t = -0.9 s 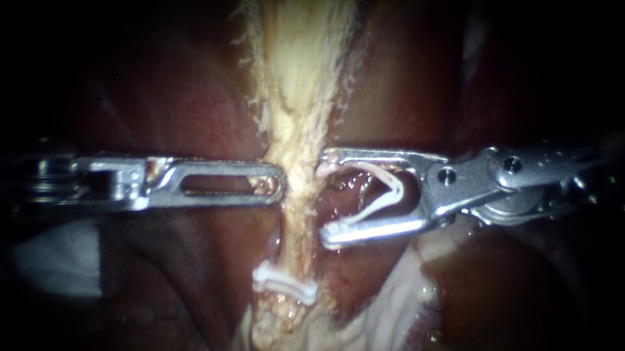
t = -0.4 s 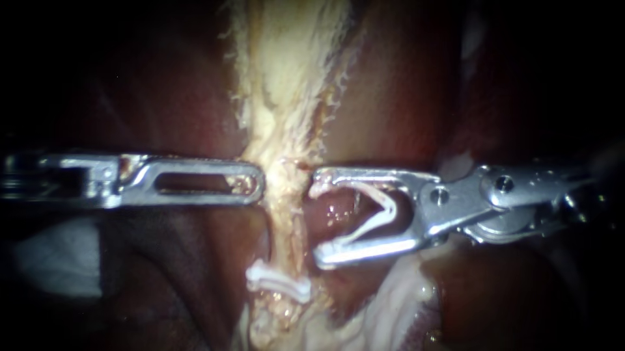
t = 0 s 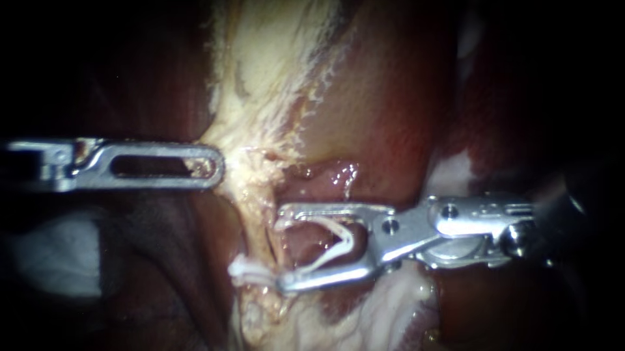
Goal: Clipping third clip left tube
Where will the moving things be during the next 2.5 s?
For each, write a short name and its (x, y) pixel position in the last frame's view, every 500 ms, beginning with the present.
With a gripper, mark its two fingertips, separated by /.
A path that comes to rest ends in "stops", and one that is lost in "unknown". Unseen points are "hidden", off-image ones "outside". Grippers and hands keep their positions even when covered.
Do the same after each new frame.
white V-shaped surgical clip: (318, 244) (292, 257) (291, 253) (280, 265) (262, 266) (244, 267)
closed white surgical clips: (259, 274) (253, 271) (253, 273) (252, 279) (248, 277) (245, 274)
left gripper: (224, 164)/(224, 171) (219, 167)/(219, 174) (221, 176)/(221, 183) (226, 184)/(226, 191) stops
right gripper: (279, 212)/(280, 285) (256, 230)/(259, 294) (257, 224)/(258, 290) (259, 235)/(244, 300) (232, 239)/(227, 304) (205, 243)/(210, 308)

